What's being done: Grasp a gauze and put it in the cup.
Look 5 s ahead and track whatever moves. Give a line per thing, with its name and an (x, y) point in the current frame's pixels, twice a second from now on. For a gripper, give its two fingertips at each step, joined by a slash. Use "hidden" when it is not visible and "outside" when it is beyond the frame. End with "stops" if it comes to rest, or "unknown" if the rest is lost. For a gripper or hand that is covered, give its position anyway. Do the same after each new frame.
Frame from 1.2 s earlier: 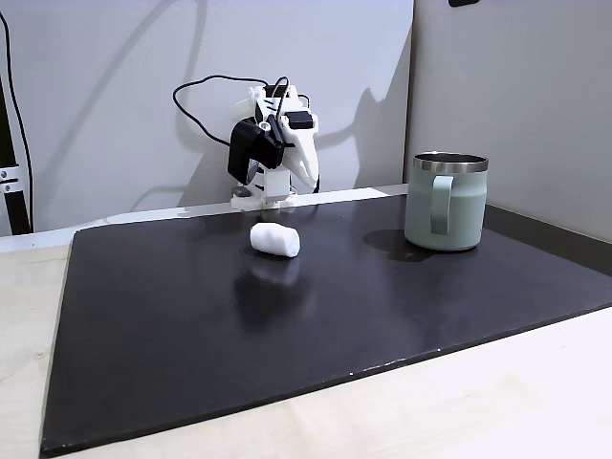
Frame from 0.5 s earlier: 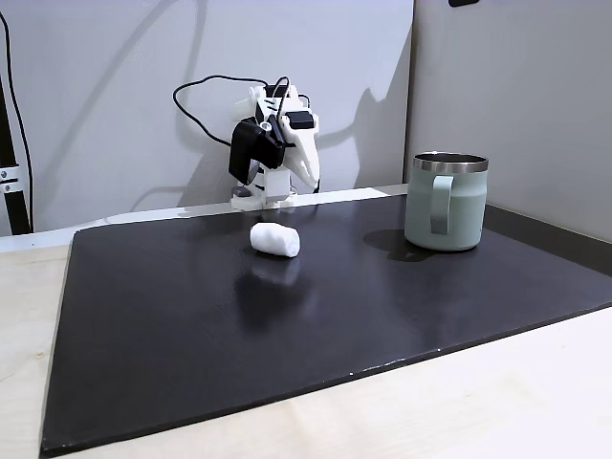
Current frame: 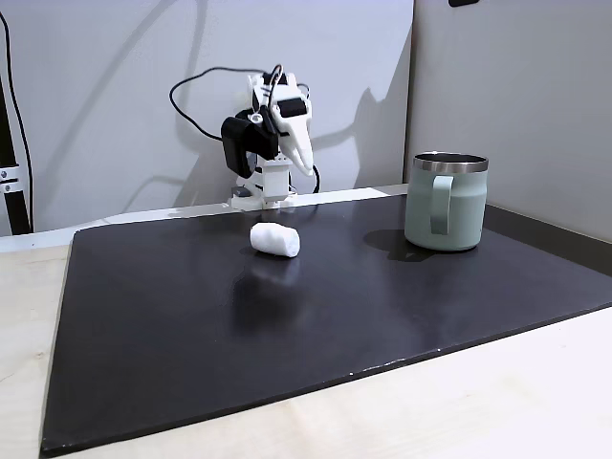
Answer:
white gauze roll: (274, 239) (274, 239) (274, 239) (274, 239) (274, 239) (287, 204) (299, 168) (312, 133) (368, 122) (416, 117) (438, 136)
white robot gripper: (311, 173)/(308, 175) (286, 167)/(294, 175) (280, 197)/(292, 198) (273, 226)/(290, 222) (267, 255)/(289, 245) (280, 220)/(297, 211) (292, 185)/(305, 178) (305, 150)/(313, 144) (364, 139)/(364, 135) (417, 131)/(409, 129) (444, 137)/(428, 140)

